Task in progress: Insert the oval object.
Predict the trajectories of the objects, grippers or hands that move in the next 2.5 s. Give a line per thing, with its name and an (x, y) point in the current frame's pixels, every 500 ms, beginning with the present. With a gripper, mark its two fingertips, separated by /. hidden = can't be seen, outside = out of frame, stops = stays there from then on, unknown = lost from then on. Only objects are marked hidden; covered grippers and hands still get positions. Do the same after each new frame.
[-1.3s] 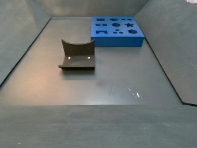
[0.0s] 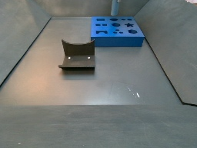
light blue oval peg: (115, 6) (116, 6) (115, 7) (114, 8) (116, 10) (118, 10)
robot gripper: (119, 2)/(112, 0) (119, 2)/(114, 0) (117, 3)/(114, 0) (115, 5)/(114, 3) (116, 9)/(116, 6) (118, 11)/(119, 8)

